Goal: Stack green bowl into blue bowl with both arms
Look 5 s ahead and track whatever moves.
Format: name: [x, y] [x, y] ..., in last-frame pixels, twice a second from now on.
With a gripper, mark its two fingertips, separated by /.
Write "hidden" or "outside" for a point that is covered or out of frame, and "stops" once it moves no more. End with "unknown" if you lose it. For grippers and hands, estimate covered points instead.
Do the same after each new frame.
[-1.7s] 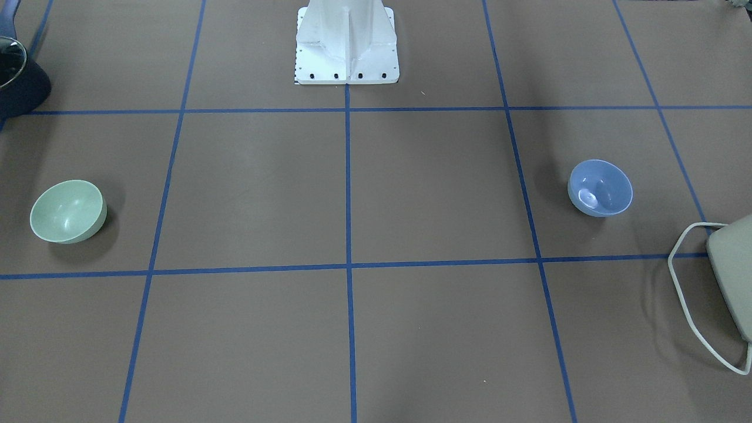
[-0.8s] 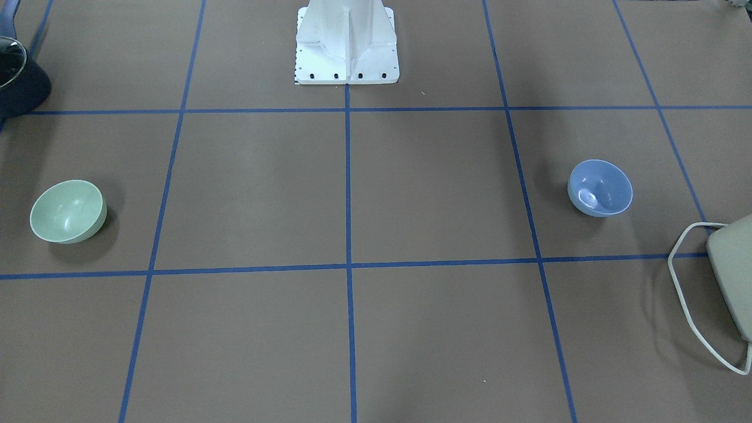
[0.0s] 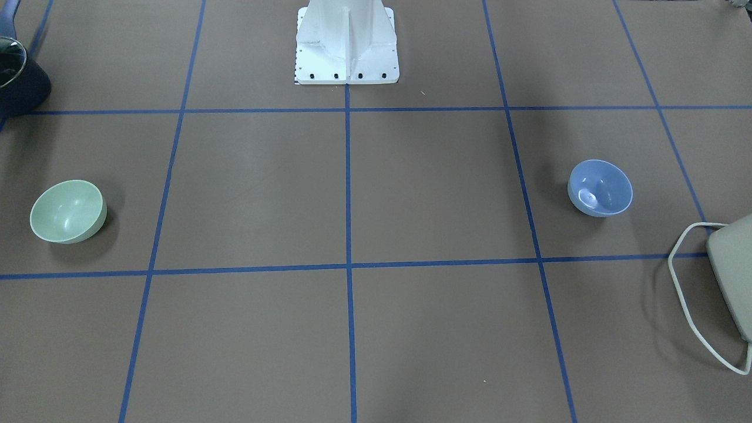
blue bowl: [600, 188] [600, 188] [600, 188] [600, 188] [592, 185] [583, 181] [569, 178] [489, 174] [433, 180] [377, 186] [339, 191]
robot's left gripper: outside outside [712, 184]/[671, 176] [660, 191]/[624, 185] [643, 194]/[616, 189] [623, 197]/[620, 196] [601, 186]/[599, 186] [520, 181]/[519, 180] [409, 181]/[407, 181] [379, 189]/[377, 188] [371, 198]/[369, 197]

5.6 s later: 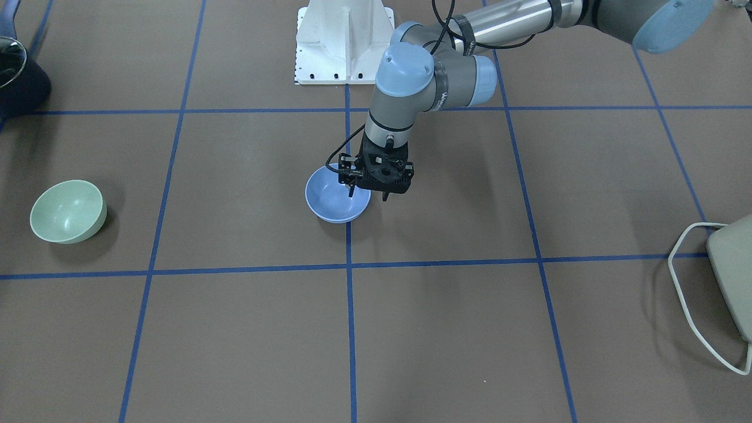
green bowl: [68, 211] [68, 211] [68, 211] [68, 211] [68, 211] [68, 211] [68, 211] [88, 210] [113, 208] [147, 204] [242, 193]
robot's left gripper: [382, 199]/[355, 195] [462, 186]/[415, 179] [654, 190]/[600, 179] outside outside outside outside outside outside outside outside
robot's right gripper: outside outside [27, 188]/outside [38, 189]/outside [50, 206]/[2, 210] [51, 214]/[20, 217] [49, 213]/[23, 215] [43, 214]/[36, 215] [56, 213]/[53, 214] [117, 210]/[114, 210] [245, 192]/[242, 192]

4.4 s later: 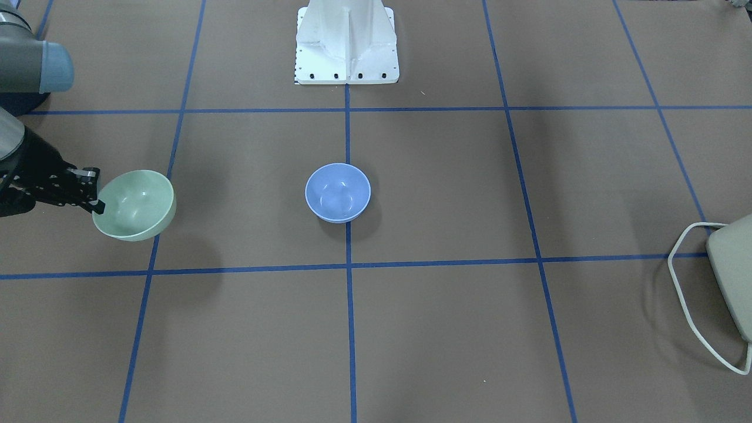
green bowl: [134, 206] [230, 195] [325, 184] [339, 184] stops
robot's right gripper: [105, 211]/[102, 211] [229, 196]/[227, 196] [307, 177]/[305, 177] [311, 181]/[309, 181] [311, 183]/[309, 183] [310, 185]/[307, 184] [309, 199]/[273, 195] [203, 238]/[153, 238] [14, 233]/outside outside outside

